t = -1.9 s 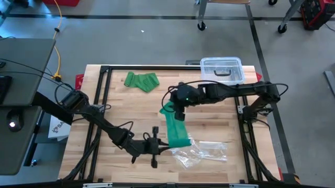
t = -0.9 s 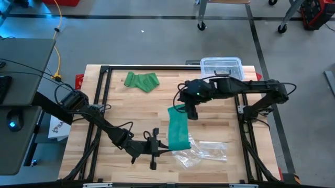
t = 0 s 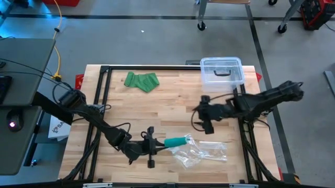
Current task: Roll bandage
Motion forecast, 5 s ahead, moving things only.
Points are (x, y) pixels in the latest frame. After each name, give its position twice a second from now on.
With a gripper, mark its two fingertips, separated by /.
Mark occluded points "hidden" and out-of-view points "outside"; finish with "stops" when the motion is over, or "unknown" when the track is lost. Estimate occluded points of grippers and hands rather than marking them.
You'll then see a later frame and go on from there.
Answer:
teal elastic bandage: (176, 142) (177, 139) (175, 144) (173, 149) (176, 149) (180, 147) (179, 142) (178, 140) (177, 139) (175, 137) (173, 124)
robot's left gripper: (169, 146)/(169, 146) (169, 144)/(169, 144) (168, 153)/(168, 153) (160, 170)/(160, 171) (165, 162)/(165, 162) (171, 141)/(171, 141) (171, 136)/(171, 136) (170, 138)/(170, 138) (169, 140)/(169, 142) (169, 136)/(169, 145) (155, 128)/(156, 136)
robot's right gripper: (193, 123)/(192, 111) (185, 141)/(184, 129) (177, 131)/(178, 129) (176, 120)/(176, 120) (180, 135)/(180, 135) (180, 148)/(180, 148) (180, 154)/(180, 154) (177, 148)/(176, 147) (174, 139)/(174, 134) (174, 138)/(173, 134) (171, 129)/(172, 124)

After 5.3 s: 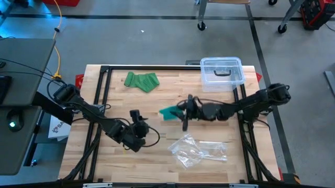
teal elastic bandage: (171, 112) (172, 113) (174, 116) (175, 117) (176, 118) (175, 119) (174, 119) (172, 120) (171, 116) (171, 111) (171, 111)
robot's left gripper: (148, 118)/(150, 125) (153, 120)/(155, 128) (161, 112)/(164, 119) (164, 99)/(166, 105) (169, 111)/(169, 117) (169, 123)/(169, 128) (168, 129)/(167, 134) (169, 127)/(168, 132) (161, 118)/(160, 124) (161, 96)/(163, 102) (162, 97)/(165, 102)
robot's right gripper: (169, 111)/(170, 107) (173, 124)/(173, 121) (182, 138)/(183, 134) (183, 114)/(182, 107) (176, 102)/(174, 96) (175, 103)/(175, 101) (175, 102)/(175, 101) (173, 103)/(173, 102) (174, 105)/(173, 101) stops

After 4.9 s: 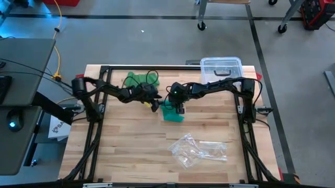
robot's left gripper: (162, 98)/(164, 102) (164, 98)/(166, 104) (163, 97)/(165, 104) (162, 98)/(164, 105) (163, 96)/(165, 102) (164, 99)/(165, 105) (163, 98)/(165, 104) (162, 100)/(165, 105) (160, 100)/(163, 106) (171, 97)/(173, 103) (172, 101)/(173, 106)
robot's right gripper: (172, 106)/(172, 101) (172, 107)/(171, 101) (174, 104)/(173, 97) (173, 107)/(173, 104) (171, 105)/(171, 102) (171, 105)/(170, 102) (177, 101)/(176, 95) (173, 119)/(172, 113) (176, 124)/(176, 121) (176, 129)/(176, 127) (178, 129)/(178, 128)

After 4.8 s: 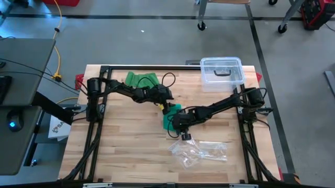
teal elastic bandage: (172, 117) (171, 117) (171, 117) (170, 116) (170, 114) (170, 113) (170, 115) (169, 113) (169, 110) stops
robot's left gripper: (173, 100)/(174, 106) (171, 98)/(172, 104) (168, 103)/(169, 109) (165, 102)/(166, 107) stops
robot's right gripper: (177, 129)/(177, 128) (178, 129)/(178, 127) (178, 129)/(178, 128) (178, 131)/(177, 127) (181, 122)/(182, 118) (180, 127)/(180, 127) (176, 131)/(176, 131) (176, 143)/(176, 143) (178, 146)/(176, 143) (175, 126)/(174, 122) (172, 119)/(172, 117)

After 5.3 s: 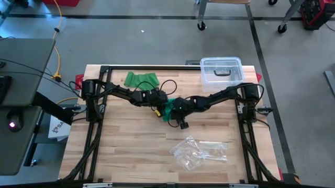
teal elastic bandage: (170, 110) (170, 115) (170, 121) (170, 122) (170, 122) (170, 122) (170, 123) stops
robot's left gripper: (165, 100)/(166, 105) (164, 98)/(165, 103) (165, 100)/(166, 104) (166, 103)/(166, 108) (167, 104)/(167, 111) (168, 104)/(168, 112) (166, 100)/(167, 106) (167, 108)/(166, 114) (167, 109)/(166, 116) (168, 105)/(168, 112) (166, 103)/(167, 109)
robot's right gripper: (172, 119)/(172, 119) (173, 136)/(173, 136) (174, 145)/(174, 145) (173, 143)/(173, 143) (173, 142)/(173, 142) (172, 140)/(172, 140) stops

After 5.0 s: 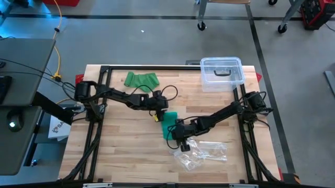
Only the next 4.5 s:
robot's left gripper: (166, 103)/(167, 109) (167, 111)/(167, 117) (165, 115)/(165, 120) (163, 114)/(163, 118) (161, 108)/(161, 110) (161, 104)/(161, 106) (162, 108)/(163, 112) (164, 109)/(165, 116) (169, 111)/(170, 118) (168, 111)/(168, 117)
robot's right gripper: (173, 139)/(173, 139) (174, 138)/(174, 138) (175, 138)/(175, 138) (175, 138)/(175, 138) (178, 145)/(178, 145) (180, 151)/(180, 151) (176, 143)/(176, 143) stops

